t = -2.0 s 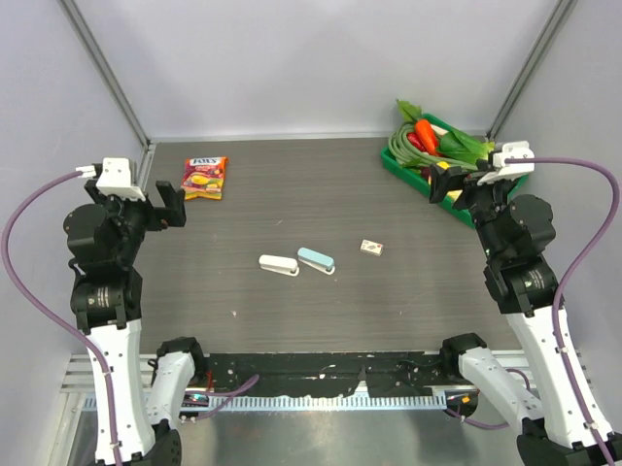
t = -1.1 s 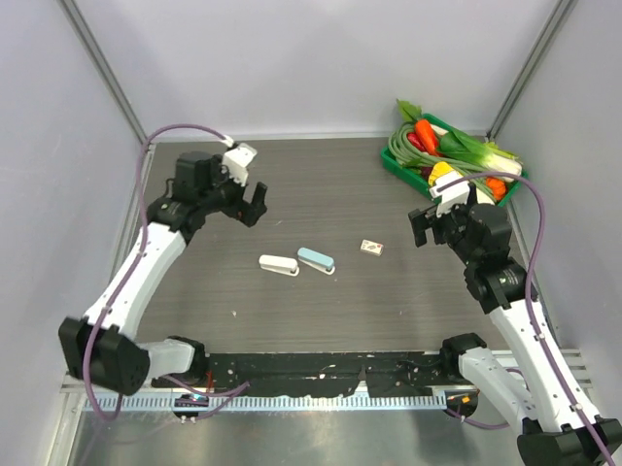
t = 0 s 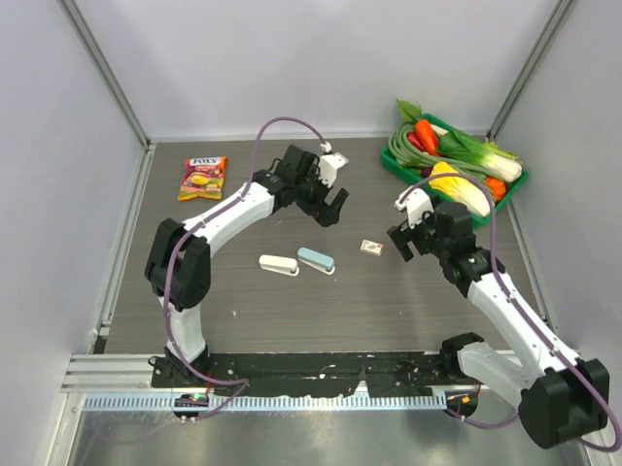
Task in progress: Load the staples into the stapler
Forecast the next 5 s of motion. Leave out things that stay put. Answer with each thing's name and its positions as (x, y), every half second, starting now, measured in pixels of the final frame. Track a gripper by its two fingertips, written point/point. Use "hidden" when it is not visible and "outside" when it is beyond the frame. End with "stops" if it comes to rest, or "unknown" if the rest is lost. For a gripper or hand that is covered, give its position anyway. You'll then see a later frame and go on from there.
white staple box sleeve: (371, 248) (371, 248) (371, 248) (371, 248) (371, 248) (370, 248) (370, 241) (371, 224) (377, 232) (382, 241) (382, 240)
robot's left gripper: (315, 199)/(338, 219) (268, 191)/(294, 202) (267, 194)/(294, 205) (273, 197)/(298, 208) (276, 200)/(300, 211) (278, 202)/(301, 212) (281, 205)/(303, 214) (289, 211)/(311, 217) (342, 214)/(359, 213) (361, 226)/(376, 220) (365, 231)/(377, 226)
robot's right gripper: (398, 239)/(425, 218) (373, 243)/(391, 219) (371, 256)/(384, 231) (373, 249)/(382, 227) (372, 256)/(380, 236) (372, 257)/(377, 243) (372, 255)/(375, 246) (374, 232)/(378, 222) (380, 246)/(385, 236) (385, 250)/(391, 240) (386, 248)/(392, 237)

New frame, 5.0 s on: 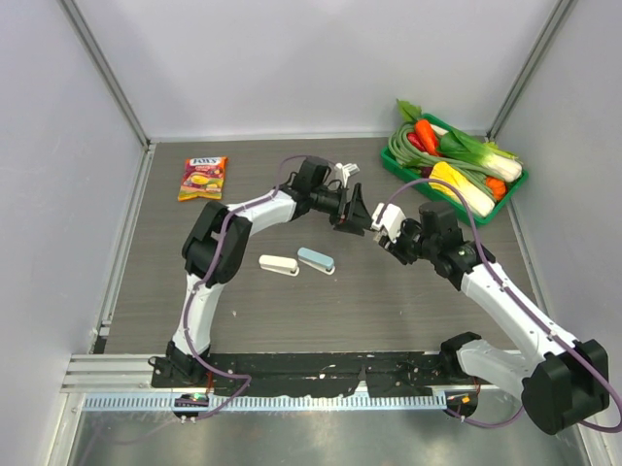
white staple box sleeve: (382, 240) (381, 239) (382, 239) (382, 241) (383, 244) (383, 245) (383, 248) (383, 253) (383, 257) stops
robot's left gripper: (366, 234)/(377, 228) (367, 239)/(378, 234) (368, 238)/(378, 233) (369, 242)/(379, 237) (370, 246)/(380, 241) (370, 246)/(380, 241) (373, 251)/(382, 246) (375, 255)/(384, 251) (378, 259)/(384, 257) (382, 263)/(382, 262) (381, 262)/(381, 262)
robot's right gripper: (386, 248)/(392, 237) (386, 247)/(392, 237) (389, 249)/(395, 239) (388, 251)/(394, 240) (389, 254)/(394, 244) (388, 255)/(393, 245) (388, 258)/(393, 248) (387, 260)/(392, 249) (385, 262)/(391, 251) (386, 265)/(391, 254) (394, 268)/(404, 247)

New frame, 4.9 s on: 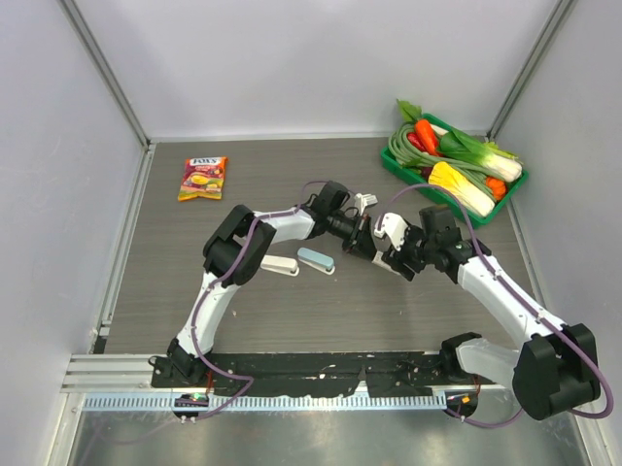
white staple box sleeve: (383, 260) (383, 259) (382, 256) (380, 254) (372, 242) (360, 220) (358, 223) stops
inner tray of staples: (393, 266) hidden hidden (390, 258) (395, 258) (399, 255) (400, 254) (402, 252) (402, 251) hidden hidden
robot's left gripper: (381, 262)/(381, 262) (381, 260)/(381, 260) (381, 258)/(381, 258) (380, 255)/(380, 255) (370, 246)/(370, 246) (356, 221)/(359, 218) (345, 222)/(356, 212) (328, 210)/(340, 200) (296, 198)/(310, 191) (280, 216)/(297, 219) (276, 217)/(294, 222)
robot's right gripper: (393, 268)/(403, 247) (394, 274)/(403, 253) (396, 269)/(401, 257) (397, 267)/(401, 258) (402, 266)/(406, 257) (408, 265)/(413, 255) (406, 264)/(412, 254) (400, 246)/(406, 236) (401, 241)/(410, 228) (395, 275)/(400, 261) (400, 278)/(407, 266)

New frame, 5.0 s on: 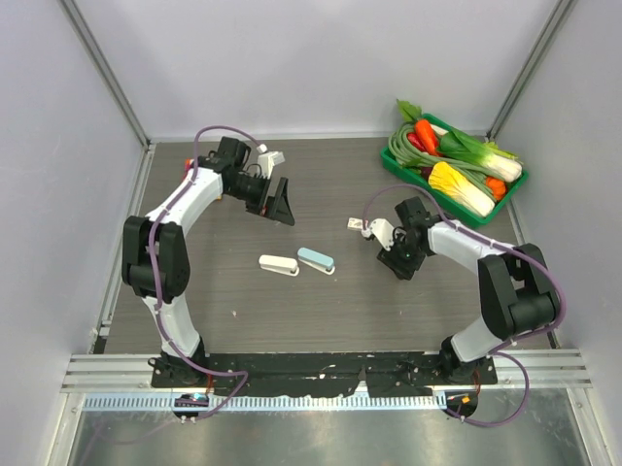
light blue stapler: (316, 260) (316, 260) (316, 260) (316, 260) (316, 260) (316, 260) (316, 260) (317, 261) (327, 246) (340, 240) (342, 248)
robot's left gripper: (276, 218)/(294, 222) (277, 219)/(295, 224) (277, 218)/(294, 226) (300, 223)/(310, 249) (298, 233)/(301, 263) (320, 245)/(318, 275) (326, 254)/(324, 276) (327, 258)/(326, 267) (342, 235)/(342, 244) (349, 235)/(349, 245) (352, 243)/(353, 253)
robot's right gripper: (401, 277)/(407, 265) (407, 259)/(416, 247) (408, 249)/(418, 236) (394, 258)/(404, 244) (394, 259)/(404, 244) (403, 254)/(415, 240) (406, 251)/(418, 238) (406, 251)/(418, 238) (397, 257)/(407, 240) (380, 264)/(387, 239) (363, 260)/(367, 235)

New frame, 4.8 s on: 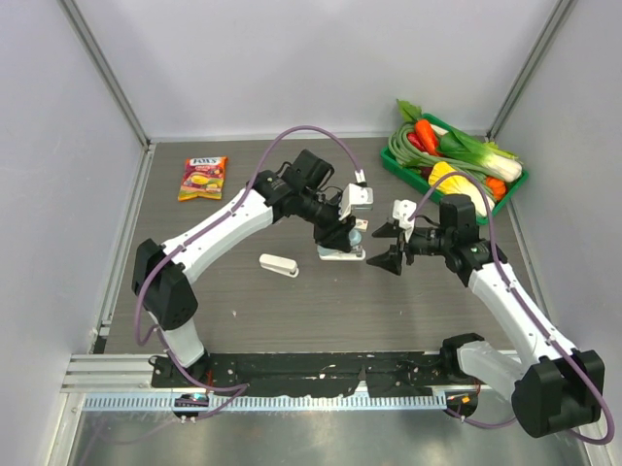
light blue stapler: (341, 248) (343, 250) (342, 245) (331, 221) (324, 215) (322, 223) (316, 227) (314, 245) (312, 260) (310, 270) (310, 272)
robot's left gripper: (351, 241)/(352, 250) (356, 242)/(356, 251) (354, 230)/(356, 238) (329, 184)/(332, 187) (320, 180)/(323, 181) (318, 193)/(320, 198) (315, 202)/(318, 209) (314, 219)/(315, 228) (313, 238)/(310, 247) (310, 245)/(306, 255) (310, 247)/(306, 257)
robot's right gripper: (367, 260)/(372, 235) (357, 261)/(357, 249) (354, 258)/(355, 254) (348, 235)/(350, 230) (340, 232)/(342, 227) (343, 248)/(346, 236) (347, 254)/(350, 238) (362, 240)/(370, 224) (382, 233)/(394, 221) (401, 237)/(408, 231) (401, 250)/(407, 244)

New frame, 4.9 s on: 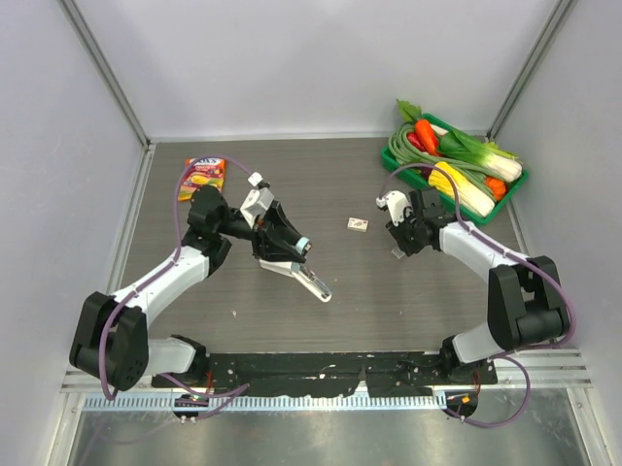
light blue stapler: (310, 272) (310, 272) (310, 272) (310, 272) (310, 272) (311, 272) (311, 273) (312, 274) (312, 274) (311, 274) (299, 263)
robot's left gripper: (310, 247)/(306, 257) (310, 248)/(306, 258) (310, 248)/(306, 258) (310, 248)/(307, 258) (311, 248)/(307, 258) (311, 248)/(307, 258) (311, 249)/(308, 259) (312, 250)/(308, 260) (313, 250)/(309, 260) (313, 251)/(309, 260) (298, 234)/(296, 244)
robot's right gripper: (401, 248)/(407, 243) (397, 250)/(404, 243) (400, 247)/(407, 240) (402, 248)/(408, 242) (404, 246)/(409, 242) (403, 248)/(408, 244) (401, 249)/(407, 244) (402, 249)/(407, 244) (402, 248)/(405, 246) (402, 240)/(405, 238) (367, 249)/(370, 246)

